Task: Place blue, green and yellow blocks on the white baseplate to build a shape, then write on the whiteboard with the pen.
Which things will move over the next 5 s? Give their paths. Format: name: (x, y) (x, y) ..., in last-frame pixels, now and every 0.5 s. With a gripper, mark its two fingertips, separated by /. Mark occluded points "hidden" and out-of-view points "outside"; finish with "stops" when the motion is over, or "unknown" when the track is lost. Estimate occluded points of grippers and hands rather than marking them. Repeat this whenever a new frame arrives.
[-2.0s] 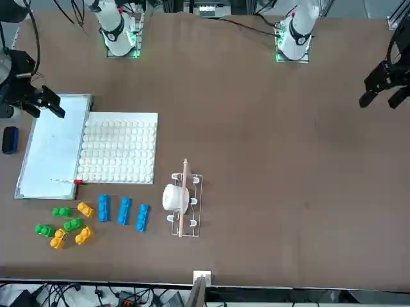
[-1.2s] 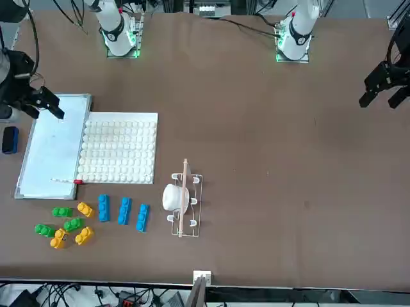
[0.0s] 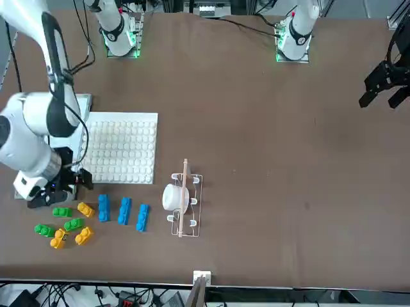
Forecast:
blue block: (104, 208) (104, 208) (104, 208) (104, 208) (104, 208) (104, 208) (104, 208) (103, 207) (99, 203) (95, 198) (92, 186)
left gripper: (92, 187)/(70, 189) (101, 204)/(81, 205) (105, 208)/(86, 208) (110, 207)/(90, 208) (116, 206)/(96, 207) (112, 206)/(97, 207) (111, 206)/(98, 207) (109, 205)/(97, 206) (105, 202)/(94, 202) (101, 200)/(90, 198) (95, 190)/(86, 185)

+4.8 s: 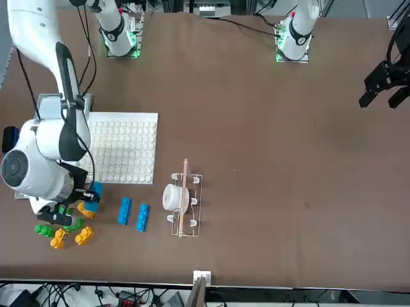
blue block: (94, 196) (89, 177) (88, 159) (97, 141) (106, 129) (112, 121) (113, 118) (113, 118) (113, 119) stops
left gripper: (99, 198)/(88, 196) (92, 181)/(84, 175) (89, 166)/(82, 155) (95, 148)/(92, 136) (103, 137)/(103, 123) (110, 129)/(110, 116) stops

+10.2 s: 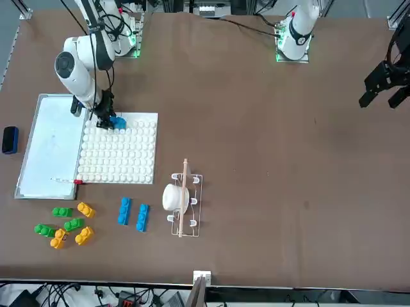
left gripper: (113, 129)/(114, 116) (113, 128)/(114, 116) (113, 128)/(114, 116) (114, 128)/(114, 116) (114, 129)/(115, 116) (115, 129)/(115, 116) (115, 129)/(115, 116) (115, 132)/(116, 115) (111, 137)/(112, 114) (107, 142)/(105, 116) (108, 159)/(102, 131)

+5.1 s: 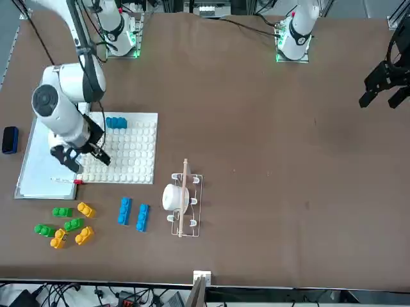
left gripper: (108, 164)/(101, 136) (119, 178)/(107, 156) (117, 190)/(102, 173) (112, 198)/(94, 186) (101, 201)/(83, 198) (97, 203)/(79, 208) (94, 203)/(78, 212) (94, 203)/(79, 214) stops

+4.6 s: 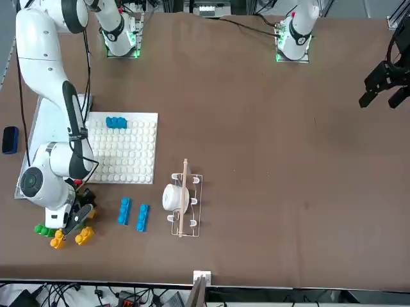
yellow block: (86, 210) (86, 210) (86, 210) (87, 210) (87, 209) (86, 208) (84, 201) (87, 190) (99, 167) (104, 147) (111, 141)
left gripper: (94, 205)/(81, 215) (91, 205)/(82, 214) (90, 205)/(83, 214) (91, 205)/(83, 214) (91, 205)/(83, 213) (90, 206)/(80, 211) (88, 202)/(78, 203) (91, 192)/(80, 190) (102, 169)/(92, 167) (108, 150)/(98, 148) (114, 143)/(105, 141)

